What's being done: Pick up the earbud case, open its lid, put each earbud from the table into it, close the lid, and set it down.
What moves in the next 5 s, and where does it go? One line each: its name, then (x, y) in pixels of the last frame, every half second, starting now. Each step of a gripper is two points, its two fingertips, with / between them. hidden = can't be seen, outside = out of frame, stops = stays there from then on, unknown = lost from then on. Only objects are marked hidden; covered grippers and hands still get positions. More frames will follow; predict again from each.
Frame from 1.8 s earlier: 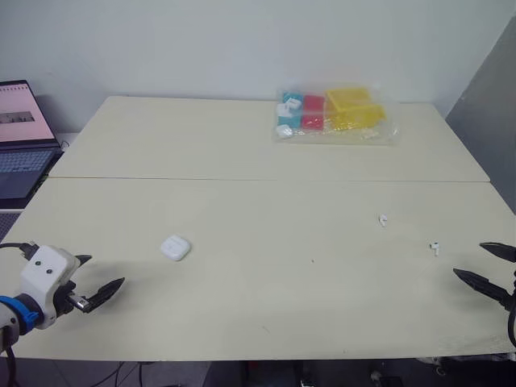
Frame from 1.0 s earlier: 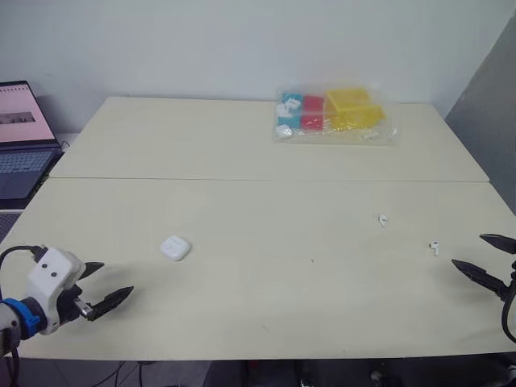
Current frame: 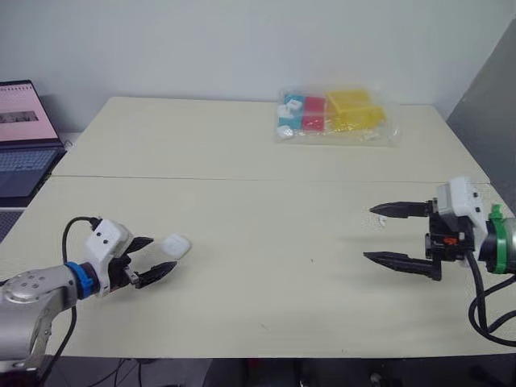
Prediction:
white earbud case: (175, 248) (175, 248) (176, 246) (178, 243) (231, 245) (285, 247) (289, 244) (293, 240) (295, 240) (304, 241) (333, 240)
left gripper: (154, 239)/(177, 262) (162, 237)/(183, 259) (168, 235)/(188, 255) (172, 233)/(189, 252) (230, 232)/(241, 258) (288, 231)/(292, 263) (292, 227)/(295, 261) (297, 224)/(298, 258) (294, 220)/(297, 260) (288, 218)/(293, 261) (283, 222)/(291, 258)
right gripper: (369, 210)/(363, 254) (350, 219)/(349, 265) (337, 222)/(337, 270) (335, 223)/(335, 271) (329, 229)/(322, 264) (321, 235)/(308, 257) (308, 239)/(298, 254) (295, 243)/(289, 252) (294, 245)/(289, 252) (304, 243)/(300, 252) (337, 233)/(334, 250)

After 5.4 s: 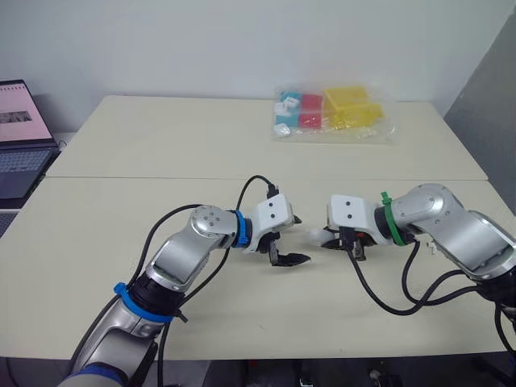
white earbud case: (322, 236) (311, 232) (317, 236) (317, 238) (318, 238) (313, 241) (315, 219) (313, 219) (311, 219) (312, 227) (300, 218)
left gripper: (302, 222)/(311, 258) (304, 220)/(314, 256) (306, 218)/(316, 253) (310, 230)/(314, 244) (310, 230)/(315, 244) (305, 235)/(310, 248) (307, 217)/(314, 228) (305, 217)/(311, 229) (302, 218)/(308, 229) (303, 229)/(308, 240) (292, 221)/(297, 232)
right gripper: (323, 229)/(320, 246) (316, 223)/(314, 241) (320, 227)/(318, 245) (321, 230)/(318, 247) (322, 229)/(320, 247) (335, 217)/(339, 257) (340, 192)/(339, 239) (330, 185)/(328, 230) (320, 177)/(317, 222) (341, 180)/(332, 220) (425, 197)/(397, 221)

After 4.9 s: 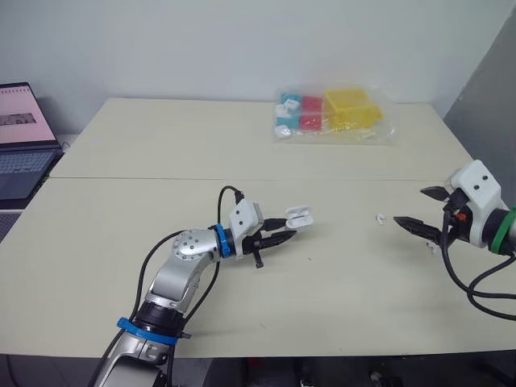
white earbud case: (299, 218) (302, 219) (302, 219) (300, 221) (291, 229) (283, 238) (280, 241) (280, 240) (282, 240) (284, 240) (287, 237)
white earbud: (435, 248) hidden hidden hidden hidden (417, 273) (417, 273) (418, 273) (418, 273) (417, 273) (406, 257)
left gripper: (292, 221)/(297, 231) (295, 221)/(300, 232) (295, 221)/(299, 233) (293, 223)/(297, 235) (284, 231)/(289, 243) (276, 239)/(281, 251) (272, 242)/(277, 253) (273, 241)/(278, 253) (275, 241)/(280, 253) (277, 242)/(282, 253) (279, 240)/(284, 251)
right gripper: (420, 190)/(393, 218) (443, 225)/(410, 232) (438, 234)/(419, 238) (432, 243)/(426, 246) (423, 254)/(421, 260) (414, 264)/(416, 273) (410, 264)/(417, 281) (410, 258)/(420, 285) (412, 259)/(416, 283) (411, 264)/(413, 278) (399, 253)/(400, 263)

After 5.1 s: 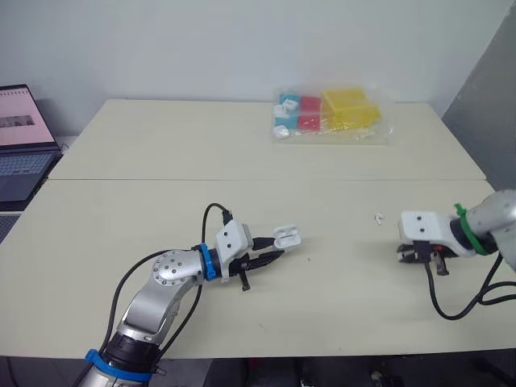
white earbud case: (287, 237) (295, 215) (296, 207) (295, 206) (296, 207) (294, 207) (291, 211) (293, 213) (293, 214) (292, 217) (291, 219)
white earbud: (404, 255) (336, 205) (309, 192) (304, 200) (302, 204) (300, 208) (299, 212) (300, 215) (300, 216) (299, 218) (298, 220)
white earbud: (381, 219) hidden hidden hidden hidden hidden (381, 219) (381, 219) hidden hidden (382, 260)
left gripper: (280, 239)/(285, 251) (288, 218)/(294, 229) (289, 211)/(296, 221) (289, 210)/(295, 220) (289, 210)/(296, 220) (286, 211)/(293, 221) (284, 216)/(290, 226) (285, 217)/(292, 227) (285, 217)/(292, 228) (285, 220)/(291, 231) (284, 223)/(290, 233)
right gripper: (397, 251)/(398, 261) (330, 199)/(327, 209) (308, 185)/(301, 194) (305, 192)/(299, 201) (306, 195)/(296, 208) (351, 203)/(328, 228) (413, 217)/(387, 235) (401, 205)/(378, 214) (378, 214)/(370, 217) (376, 232)/(372, 238) (375, 250)/(374, 260)

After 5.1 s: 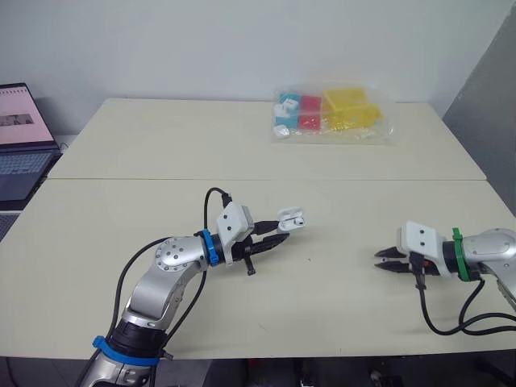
white earbud case: (290, 220) (287, 224) (286, 226) (286, 228) (287, 230) (288, 228) (290, 215) (292, 202) stops
white earbud: (298, 221) (295, 225) (293, 227) (293, 229) (295, 231) (295, 229) (297, 216) (299, 202) hidden hidden hidden
white earbud: (382, 260) (400, 272) (409, 276) (412, 277) (409, 276) (399, 267) (359, 226) (319, 185) (288, 193) stops
left gripper: (284, 223)/(290, 234) (281, 228)/(286, 238) (279, 230)/(285, 240) (279, 231)/(285, 242) (280, 233)/(287, 243) (282, 231)/(288, 242) (284, 219)/(290, 229) (285, 207)/(293, 216) stops
right gripper: (374, 255)/(374, 265) (391, 268)/(393, 278) (398, 263)/(402, 284) (403, 259)/(406, 287) (407, 266)/(407, 287) (395, 261)/(395, 272) (356, 220)/(353, 231) (317, 180)/(311, 190) (286, 188)/(280, 197) (285, 191)/(279, 199) (290, 190)/(279, 204)

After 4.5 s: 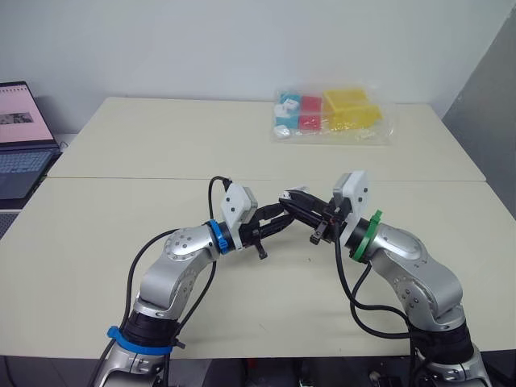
white earbud case: (295, 201) (295, 200) (295, 200) (295, 200) (298, 203) (310, 208) (310, 210) (310, 213) (305, 221) (299, 229) (289, 236)
white earbud: hidden hidden hidden (302, 200) (306, 203) (318, 208) hidden hidden hidden hidden hidden
white earbud: (286, 196) (288, 197) (290, 199) (291, 200) (295, 203) (306, 207) hidden hidden hidden hidden hidden
left gripper: (289, 206)/(295, 215) (288, 205)/(295, 215) (288, 204)/(294, 214) (287, 203)/(294, 214) (291, 206)/(297, 215) (300, 210)/(307, 220) (300, 210)/(307, 221) (300, 211)/(307, 222) (296, 219)/(303, 228) (293, 227)/(299, 234) (283, 236)/(288, 241)
right gripper: (285, 191)/(279, 199) (290, 190)/(279, 204) (296, 189)/(280, 209) (304, 185)/(283, 211) (331, 151)/(313, 179) (324, 174)/(322, 177) (320, 185)/(318, 188) (317, 195)/(315, 198) (328, 205)/(327, 208) (339, 214)/(338, 218) (339, 230)/(338, 233)

